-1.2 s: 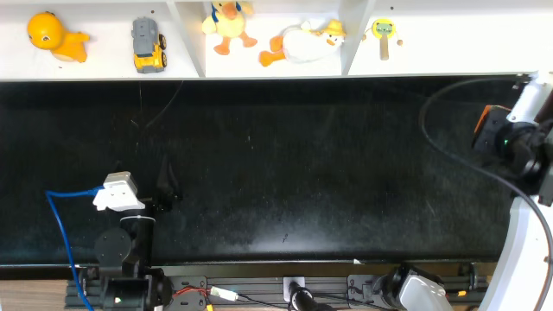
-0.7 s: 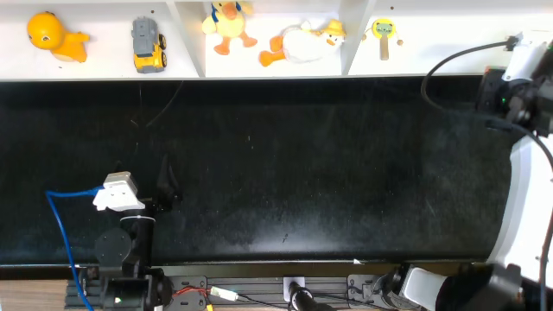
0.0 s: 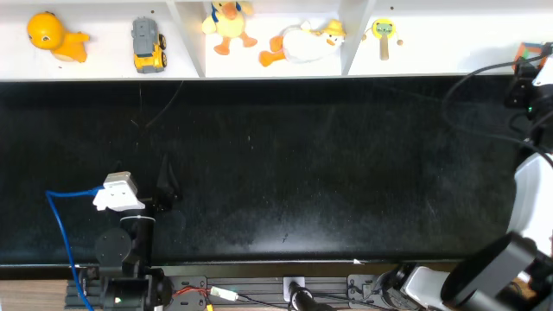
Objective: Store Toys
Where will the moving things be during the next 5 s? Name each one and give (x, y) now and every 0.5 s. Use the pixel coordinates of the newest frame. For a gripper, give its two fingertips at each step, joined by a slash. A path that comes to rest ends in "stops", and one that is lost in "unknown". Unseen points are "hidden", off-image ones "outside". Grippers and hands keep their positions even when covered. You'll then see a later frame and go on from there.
multicolored puzzle cube: (531, 59) (487, 43) (475, 33) (483, 33) stops
robot's right gripper: (520, 59)/(540, 59) (476, 47)/(493, 42) (470, 35)/(486, 31) (470, 35)/(495, 31) (465, 46)/(507, 47) (445, 74)/(490, 76) (385, 102)/(434, 89) (381, 121)/(428, 110) (381, 121)/(429, 111) (398, 148)/(459, 132) (374, 166)/(422, 159)

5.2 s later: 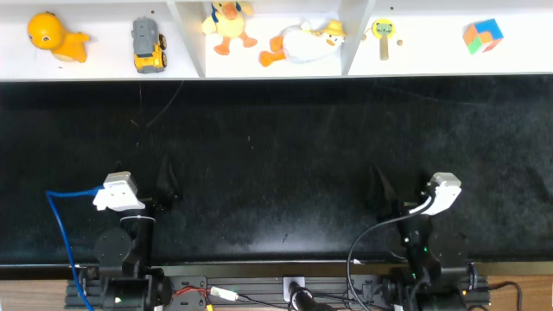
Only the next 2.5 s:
robot's right gripper: (371, 167)/(411, 168) (370, 161)/(407, 163) (371, 156)/(409, 154) stops

